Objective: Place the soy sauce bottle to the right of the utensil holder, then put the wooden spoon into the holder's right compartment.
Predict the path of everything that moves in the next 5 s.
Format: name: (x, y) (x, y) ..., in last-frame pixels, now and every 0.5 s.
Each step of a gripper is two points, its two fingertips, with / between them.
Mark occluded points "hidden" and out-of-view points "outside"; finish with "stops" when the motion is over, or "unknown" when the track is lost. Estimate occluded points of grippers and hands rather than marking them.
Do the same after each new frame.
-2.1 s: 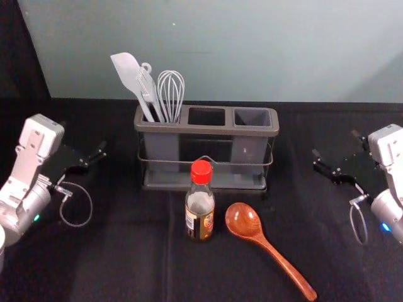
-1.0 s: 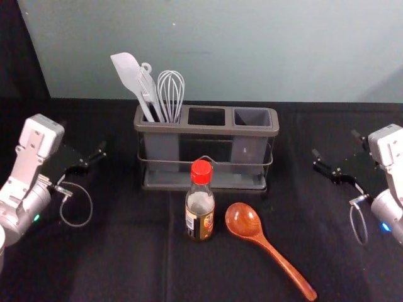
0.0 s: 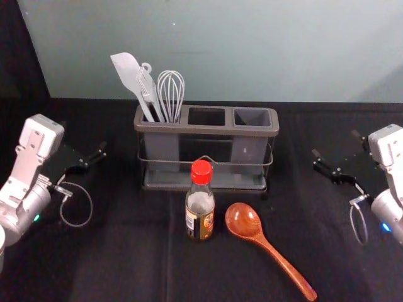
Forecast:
robot's right gripper: (315, 154)/(352, 135) (323, 148)/(361, 128) (322, 161)/(356, 134) (296, 190)/(322, 153) (264, 204)/(285, 165) (228, 203)/(248, 165) (197, 197)/(216, 160) (187, 192)/(207, 156) (184, 190)/(205, 154) (186, 185)/(202, 157) (191, 178)/(199, 164)

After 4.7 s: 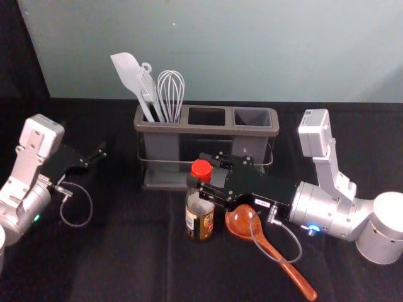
soy sauce bottle with red cap: (200, 201) (202, 196) (212, 190) (260, 177) (313, 163) (324, 149) (308, 144) (301, 143) (297, 147) stops
robot's right gripper: (188, 182)/(200, 161) (191, 178)/(199, 164) (198, 166)/(206, 152) (257, 152)/(265, 138) (316, 139)/(327, 127) (326, 124)/(337, 114) (306, 121)/(317, 111) (301, 116)/(312, 108) (293, 123)/(304, 114) (293, 125)/(304, 116) (290, 127)/(306, 114)

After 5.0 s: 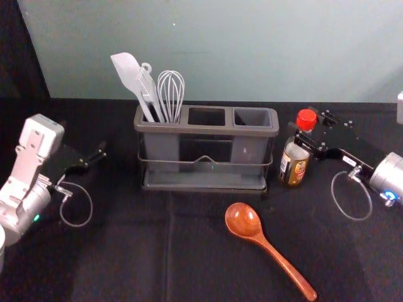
robot's right gripper: (290, 127)/(306, 114) (285, 132)/(313, 110) (285, 132)/(313, 110) (297, 120)/(326, 96) (281, 138)/(309, 105) (261, 210)/(284, 178) (249, 228)/(274, 200) (235, 236)/(259, 208) (228, 233)/(253, 206) (230, 233)/(254, 206) (231, 235)/(256, 208)

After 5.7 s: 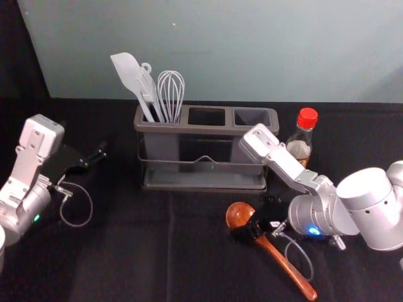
wooden spoon: (264, 244) (265, 243) (266, 242) (265, 210) (262, 130) (260, 82) (256, 49) (250, 43) (247, 54) (248, 68) (248, 91)
robot's right gripper: (229, 234)/(254, 207) (229, 233)/(253, 207) (231, 231)/(251, 209) (232, 199)/(255, 177) (230, 112)/(259, 85) (229, 61)/(263, 34) (226, 26)/outside (220, 20)/outside (218, 31)/(252, 8) (221, 49)/(254, 27) (222, 71)/(253, 50)

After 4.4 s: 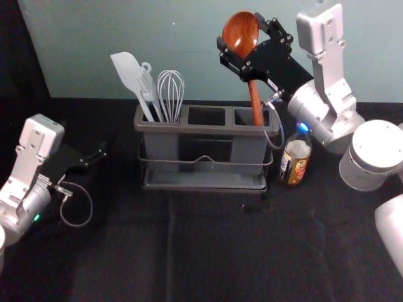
wooden spoon: (249, 63) (247, 88) (249, 103) (249, 111) (245, 116) stops
robot's right gripper: (220, 44)/(253, 22) (221, 68)/(253, 46) (224, 82)/(255, 61) (225, 91)/(256, 70) (222, 93)/(258, 68) (222, 93)/(258, 68) (224, 86)/(260, 59) (236, 73)/(275, 47) (245, 103)/(283, 76) (257, 162)/(291, 133) (250, 200)/(282, 168)

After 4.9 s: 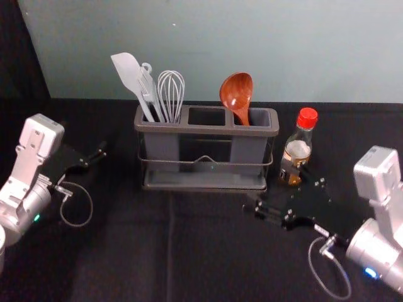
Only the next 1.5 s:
robot's right gripper: (250, 198)/(282, 166) (252, 201)/(286, 171) stops

